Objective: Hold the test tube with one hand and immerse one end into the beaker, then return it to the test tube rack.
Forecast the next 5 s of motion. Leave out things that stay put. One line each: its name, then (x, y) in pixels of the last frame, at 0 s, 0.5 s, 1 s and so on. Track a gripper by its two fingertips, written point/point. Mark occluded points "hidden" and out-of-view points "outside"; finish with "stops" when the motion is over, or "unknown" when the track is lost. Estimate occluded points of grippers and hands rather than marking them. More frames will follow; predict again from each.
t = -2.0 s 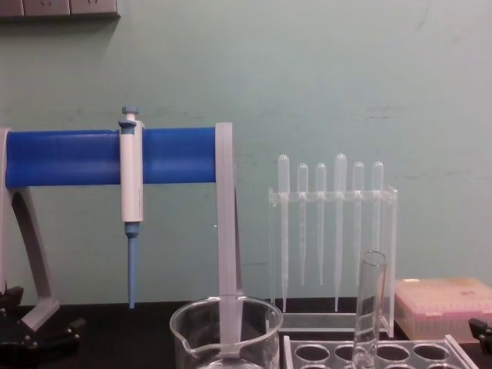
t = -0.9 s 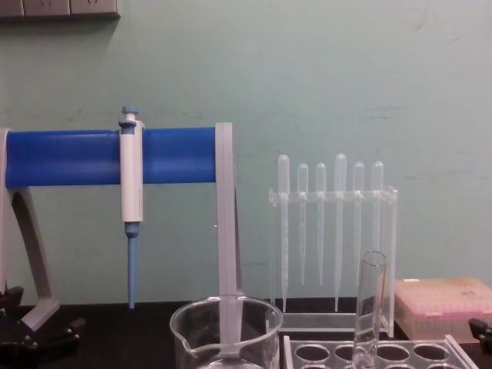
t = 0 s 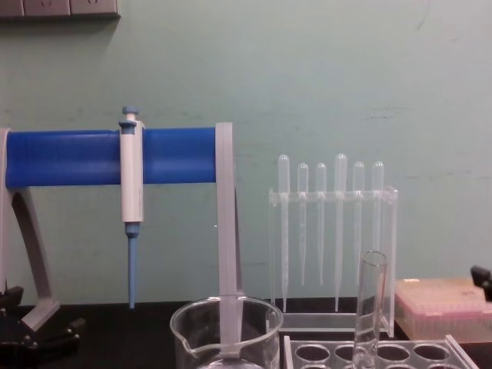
glass test tube: (366, 343) (366, 343) (366, 343) (366, 343) (366, 343) (367, 342) (368, 341) (369, 331) (370, 284) (371, 237) (371, 208)
right gripper: (474, 274)/(490, 251) (481, 260)/(490, 234) (444, 327)/(490, 272) (377, 323)/(429, 276) (325, 319)/(378, 281) (332, 314)/(372, 284) (339, 308)/(365, 288) (343, 294)/(361, 281) (343, 242)/(360, 231) (343, 191)/(358, 182) (342, 159)/(357, 151)

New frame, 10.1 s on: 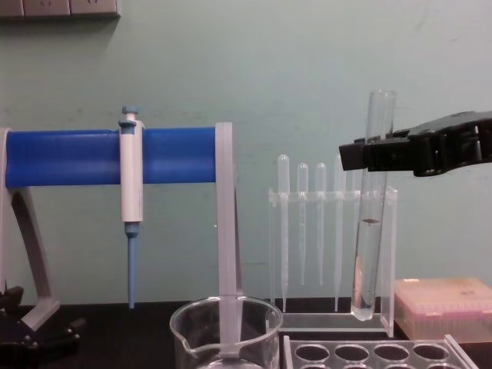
glass test tube: (372, 207) (372, 207) (372, 207) (372, 206) (349, 186) (290, 171) (242, 211) (241, 279) (240, 315) (240, 324) (241, 326)
right gripper: (342, 158)/(357, 150) (342, 158)/(357, 150) (342, 158)/(357, 150) (342, 156)/(357, 149) (319, 135)/(335, 130) (260, 120)/(278, 117) (210, 162)/(228, 157) (210, 236)/(227, 228) (209, 277)/(226, 268) (208, 288)/(226, 278) (209, 291)/(226, 280)

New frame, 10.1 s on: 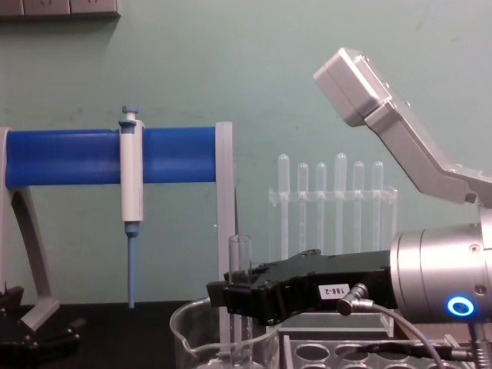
glass test tube: (241, 328) (241, 328) (241, 328) (241, 328) (241, 328) (239, 301) (236, 267) (238, 214) (305, 193) (366, 190) (384, 240)
right gripper: (209, 294)/(227, 283) (209, 294)/(227, 283) (209, 294)/(227, 283) (209, 294)/(227, 283) (209, 294)/(227, 283) (208, 262)/(225, 252) (206, 222)/(224, 214) (210, 165)/(228, 159) (277, 142)/(294, 137) (339, 138)/(355, 133) (356, 190)/(372, 183)

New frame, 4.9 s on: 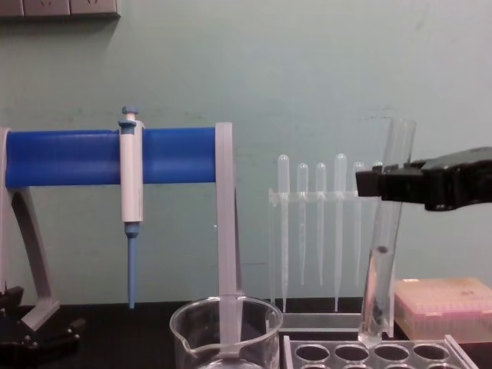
glass test tube: (386, 233) (374, 267) (371, 281) (368, 302) (366, 317) (365, 323) (364, 329) (367, 341) stops
right gripper: (358, 184)/(374, 177) (347, 217)/(364, 210) (343, 233)/(359, 225) (339, 258)/(355, 250) (336, 277)/(352, 267) (335, 284)/(351, 274) (333, 291)/(350, 281) (323, 293)/(355, 274) (321, 259)/(372, 238) (381, 177)/(424, 175) (490, 210)/(490, 201)

